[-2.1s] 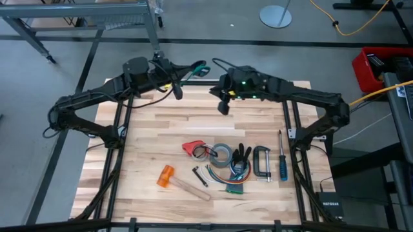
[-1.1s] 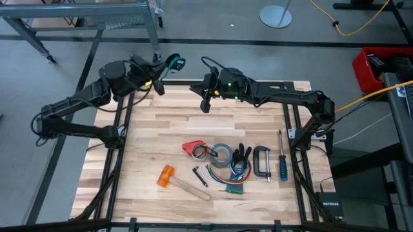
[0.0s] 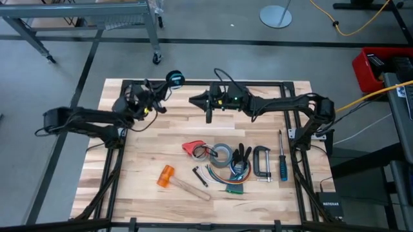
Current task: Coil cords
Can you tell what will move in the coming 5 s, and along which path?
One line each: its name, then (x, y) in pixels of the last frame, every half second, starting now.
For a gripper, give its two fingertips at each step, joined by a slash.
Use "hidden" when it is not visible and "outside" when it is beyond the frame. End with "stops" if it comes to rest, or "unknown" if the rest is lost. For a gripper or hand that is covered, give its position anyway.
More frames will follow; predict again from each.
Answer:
black spool of green wire: (176, 80) (188, 88) (190, 90) (190, 91) (191, 93) (191, 94) (192, 96) stops
robot's left gripper: (170, 82)/(170, 82) (182, 87)/(182, 87) (184, 89)/(184, 89) (185, 92)/(185, 92) (185, 92)/(185, 92) (185, 93)/(185, 93) (186, 95)/(186, 95) stops
robot's right gripper: (189, 101)/(190, 99) (188, 102)/(188, 100) (186, 105)/(186, 103) (185, 106)/(186, 104) (185, 108)/(185, 106) (185, 110)/(185, 105) (185, 109)/(185, 104) (183, 109)/(183, 107) stops

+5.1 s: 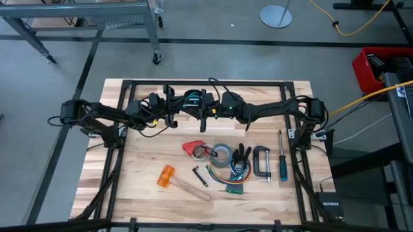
black spool of green wire: (193, 99) (193, 99) (193, 99) (193, 99) (193, 99) (194, 102) (197, 104) (200, 109) (202, 114) (201, 118) (200, 122)
robot's left gripper: (188, 97)/(188, 97) (188, 97)/(188, 97) (188, 97)/(188, 97) (188, 97)/(188, 97) (188, 97)/(188, 97) (189, 99)/(189, 99) (193, 102)/(193, 102) (196, 105)/(196, 105) (196, 113)/(196, 113) (195, 122)/(195, 122) (194, 125)/(194, 125)
robot's right gripper: (181, 109)/(182, 109) (182, 111)/(182, 111) (182, 112)/(182, 110) (182, 113)/(182, 107) (182, 110)/(183, 106) (182, 112)/(182, 111) (191, 114)/(191, 113) (199, 119)/(199, 119) (207, 121)/(207, 121) (208, 122)/(208, 122) (212, 124)/(212, 124)

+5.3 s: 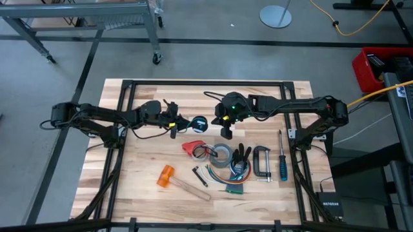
black spool of green wire: (199, 124) (198, 128) (197, 131) (197, 134) (197, 134) (198, 133) (198, 133) (199, 131) (202, 124) (204, 117) (205, 114)
robot's left gripper: (194, 125)/(194, 125) (191, 130)/(191, 130) (191, 131)/(191, 131) (192, 133)/(192, 133) (193, 133)/(193, 133) (193, 132)/(193, 132) (194, 132)/(194, 132) (194, 126)/(193, 128) (190, 107)/(191, 109) (189, 105)/(190, 107) (191, 104)/(192, 107)
robot's right gripper: (212, 124)/(212, 124) (211, 126)/(212, 121) (205, 126)/(206, 120) (204, 132)/(204, 126) (204, 134)/(204, 128) (202, 131)/(202, 128) (202, 130)/(202, 130) (202, 130)/(202, 130) (206, 120)/(206, 120) (209, 112)/(209, 112) (209, 112)/(209, 112)

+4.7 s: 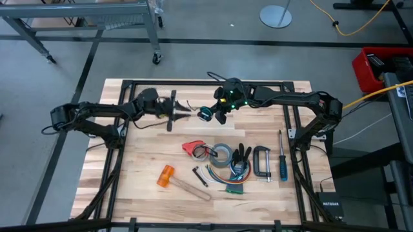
black spool of green wire: (205, 114) (205, 114) (204, 116) (204, 118) (204, 119) (204, 121) (204, 121) (203, 117) (200, 102) (200, 101) (203, 111)
robot's left gripper: (191, 111)/(191, 114) (191, 108)/(192, 111) (189, 108)/(189, 111) (188, 107)/(187, 110) (188, 110)/(187, 112) (188, 110)/(187, 112) (188, 110)/(186, 112) (186, 109)/(186, 109) (186, 115)/(186, 115) (189, 121)/(189, 121) (185, 110)/(186, 114)
robot's right gripper: (209, 112)/(209, 112) (209, 112)/(209, 112) (208, 113)/(208, 113) (208, 116)/(208, 116) (208, 117)/(208, 117) (208, 118)/(208, 118) (208, 119)/(208, 119) (207, 116)/(207, 116) (204, 103)/(204, 103) (202, 94)/(202, 94) (208, 116)/(208, 116)

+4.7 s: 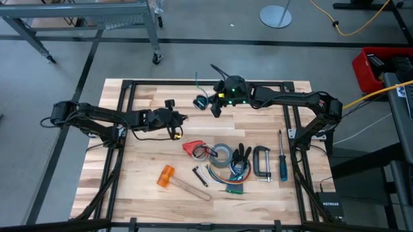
black spool of green wire: (201, 102) (204, 118) (207, 127) (207, 131) (206, 135) (206, 135) (206, 135) (203, 128) (202, 122) (203, 120) (198, 108)
robot's right gripper: (205, 100)/(205, 100) (209, 121)/(209, 121) (210, 125)/(210, 125) (210, 129)/(210, 129) (209, 131)/(209, 131) (209, 132)/(209, 132) (209, 132)/(209, 132) (207, 128)/(207, 128) (204, 120)/(204, 119) (209, 118)/(209, 118) (203, 105)/(203, 105)

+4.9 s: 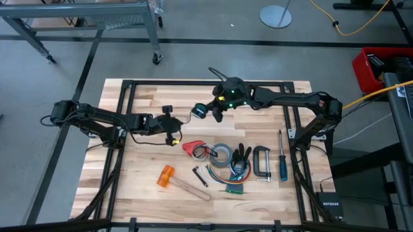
black spool of green wire: (199, 111) (195, 99) (195, 103) (195, 108) (194, 108) (197, 114) (199, 120) (202, 125) (202, 129) stops
robot's left gripper: (182, 122)/(182, 122) (192, 125)/(192, 125) (202, 123)/(202, 123) (202, 116)/(202, 116) (201, 122)/(201, 122) (202, 114)/(202, 114) (202, 113)/(202, 113) (196, 118)/(196, 118) (196, 126)/(196, 126) stops
robot's right gripper: (204, 109)/(204, 109) (201, 95)/(201, 95) (198, 102)/(198, 102) (200, 107)/(200, 107) (199, 106)/(199, 106) (199, 109)/(199, 109) (202, 114)/(202, 114) (205, 124)/(205, 124) (205, 127)/(205, 127) stops

